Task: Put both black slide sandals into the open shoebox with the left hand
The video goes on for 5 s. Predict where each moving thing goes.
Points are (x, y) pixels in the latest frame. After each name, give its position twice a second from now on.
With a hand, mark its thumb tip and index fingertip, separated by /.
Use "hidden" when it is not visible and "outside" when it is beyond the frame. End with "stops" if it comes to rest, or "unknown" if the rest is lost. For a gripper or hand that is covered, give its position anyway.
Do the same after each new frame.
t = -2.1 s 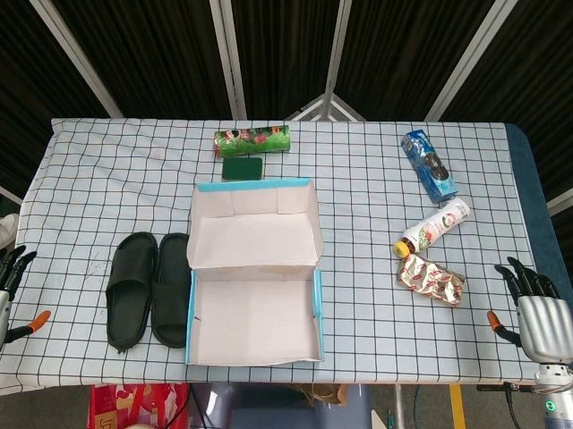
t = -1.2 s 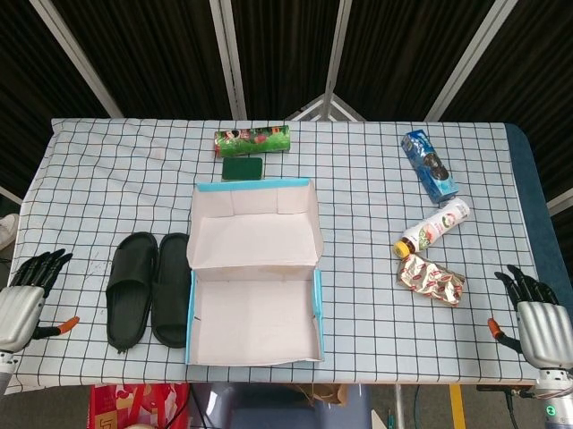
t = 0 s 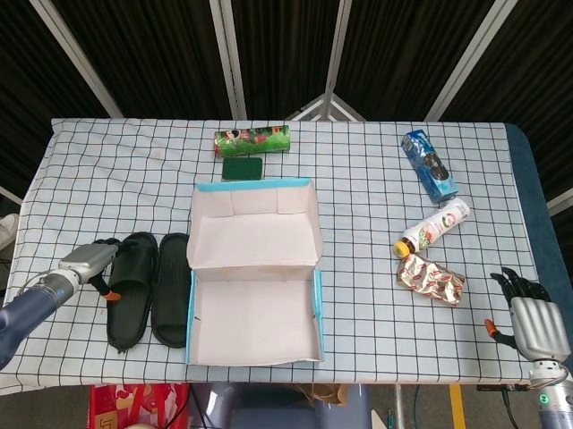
black slide sandal: (131, 290) (131, 290) (131, 292) (124, 293) (122, 258) (191, 235) (255, 269) (262, 289) (266, 291) (261, 287) (256, 292)
left robot hand: (119, 298)/(137, 244) (115, 290)/(130, 240) (123, 289)/(125, 248) (118, 286)/(123, 248) (115, 261)/(122, 224) (182, 254)/(220, 237) (238, 279)/(294, 280) (251, 297)/(304, 285) (256, 299)/(308, 285) (253, 294)/(302, 281) (250, 297)/(299, 286)
right robot hand: (486, 320)/(491, 274) (485, 322)/(490, 276) (487, 322)/(492, 276) (487, 323)/(492, 277) (488, 323)/(492, 277) (490, 323)/(496, 277) (494, 323)/(501, 278) stops

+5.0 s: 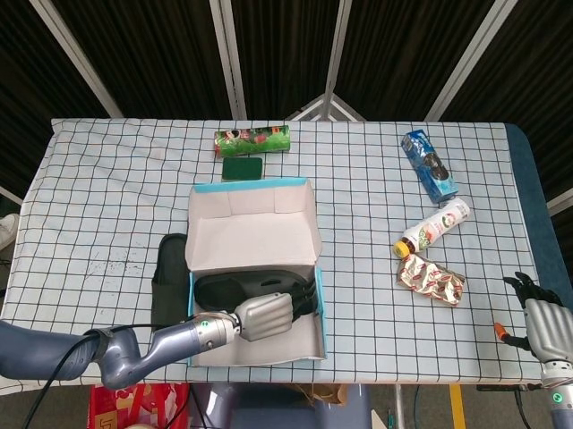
black slide sandal: (256, 292) (248, 291) (251, 282) (258, 279) stops
left robot hand: (250, 297)/(299, 286) (243, 295)/(292, 284) (245, 286)/(295, 272) (253, 279)/(302, 265) (241, 278)/(288, 258) (185, 297)/(219, 259) (137, 324)/(151, 272) (140, 331)/(154, 280) (148, 332)/(163, 283) stops

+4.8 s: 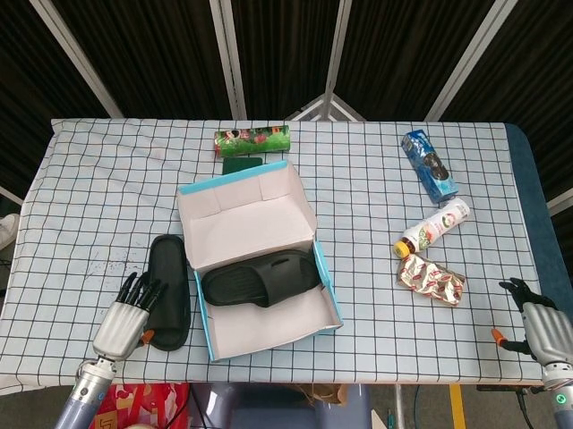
black slide sandal: (261, 279) (261, 279) (261, 279) (261, 279) (261, 279) (261, 279) (262, 279) (259, 282) (258, 279) (256, 271) (254, 267)
black slide sandal: (167, 292) (159, 292) (140, 276) (181, 248) (253, 276) (274, 302) (273, 306) (269, 312) (265, 312) (257, 307) (251, 305)
open blue shoebox: (256, 262) (256, 262) (256, 262) (256, 262) (256, 262) (256, 262) (257, 262) (255, 266) (256, 261) (255, 252) (254, 249)
left robot hand: (153, 332)/(167, 285) (147, 329)/(158, 285) (129, 315)/(139, 271) (160, 294)/(188, 262) (221, 307)/(273, 289) (240, 322)/(299, 311) (240, 326)/(297, 319) (239, 329)/(288, 324) (238, 321)/(284, 313) (230, 310)/(276, 296) (224, 307)/(271, 290)

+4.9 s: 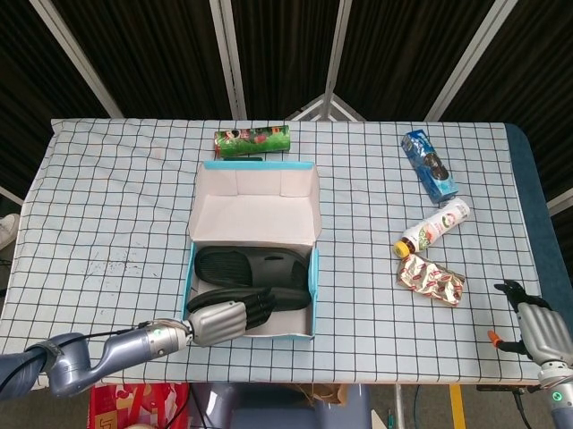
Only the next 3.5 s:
black slide sandal: (252, 268) (259, 265) (261, 265) stops
black slide sandal: (250, 306) (257, 302) (261, 302) stops
open blue shoebox: (253, 250) (258, 246) (261, 246) stops
left robot hand: (222, 307)/(269, 291) (231, 304)/(279, 287) (235, 304)/(284, 288) (233, 304)/(286, 287) (222, 307)/(284, 292) (215, 307)/(278, 292) (184, 288)/(226, 255) (81, 312)/(74, 248)
right robot hand: (489, 332)/(494, 286) (488, 332)/(493, 286) (488, 332)/(493, 286) (488, 331)/(493, 285) (488, 331)/(493, 285) (489, 330)/(494, 284) (490, 329)/(495, 282) (482, 320)/(484, 273)

